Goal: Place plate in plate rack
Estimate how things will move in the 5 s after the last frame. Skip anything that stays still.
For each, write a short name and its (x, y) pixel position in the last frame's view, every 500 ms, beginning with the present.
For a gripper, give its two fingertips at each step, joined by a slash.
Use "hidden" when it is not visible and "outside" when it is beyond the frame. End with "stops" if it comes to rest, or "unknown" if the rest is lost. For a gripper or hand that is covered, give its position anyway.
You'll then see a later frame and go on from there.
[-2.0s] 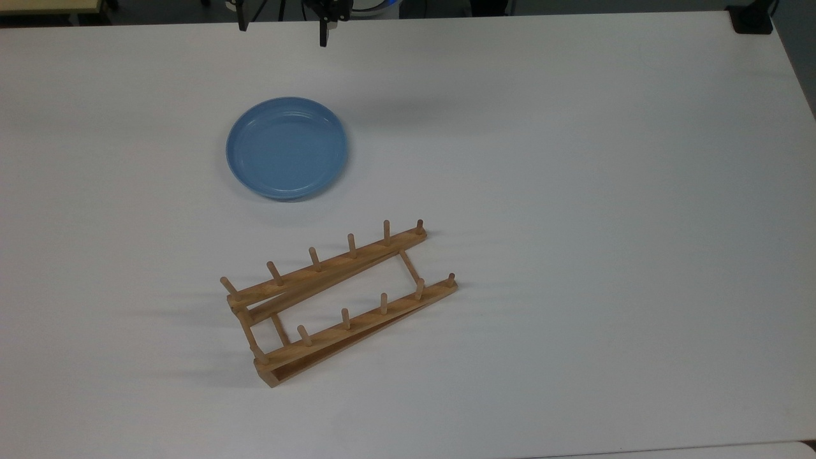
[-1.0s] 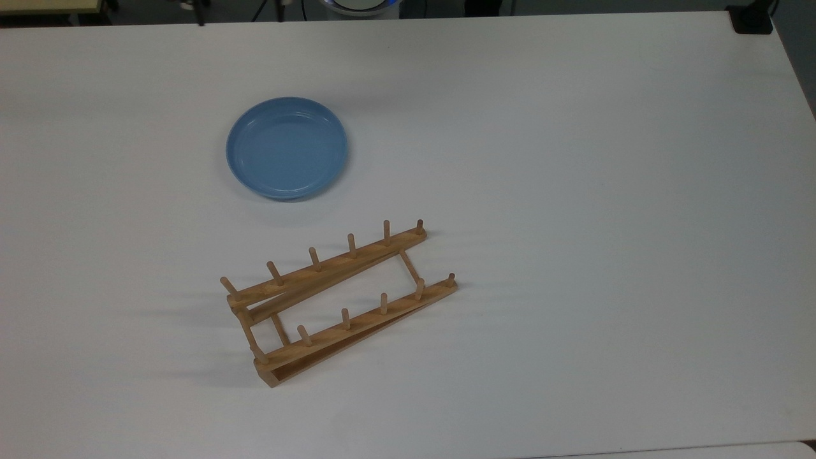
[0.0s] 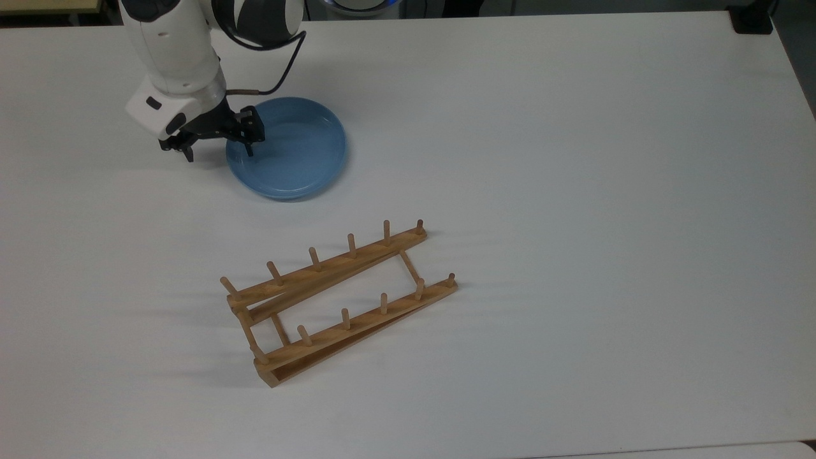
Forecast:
blue plate: (287, 148) (287, 148) (293, 150) (300, 167) (307, 165) (307, 173) (307, 173) (306, 173) (310, 173) (310, 173) (304, 175)
gripper: (193, 156)/(248, 150) (219, 164)/(248, 164) (234, 167)/(253, 169) (242, 168)/(253, 169) (250, 159)/(256, 160) (231, 138)/(231, 138) (240, 147)/(253, 147) (240, 163)/(275, 164) (256, 167)/(268, 167) (255, 167)/(263, 167) (250, 164)/(257, 165)

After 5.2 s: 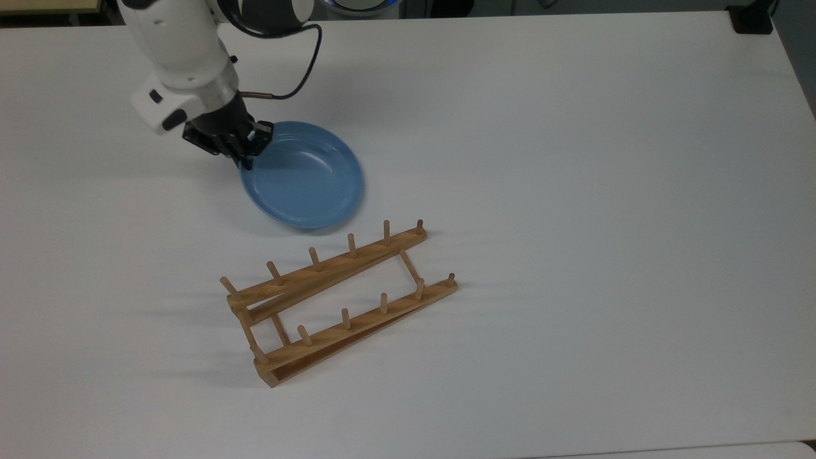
blue plate: (301, 176) (273, 178) (242, 184) (206, 206) (203, 238) (222, 268) (242, 290) (252, 296) (258, 300) stops
gripper: (243, 165)/(248, 165) (219, 160)/(223, 160) (170, 154)/(175, 155) (124, 159)/(130, 161) (149, 169)/(155, 172) (168, 204)/(173, 208) (190, 221)/(194, 225) (211, 241)/(217, 244) (186, 216)/(241, 254) (188, 150)/(238, 199) (277, 62)/(316, 109)

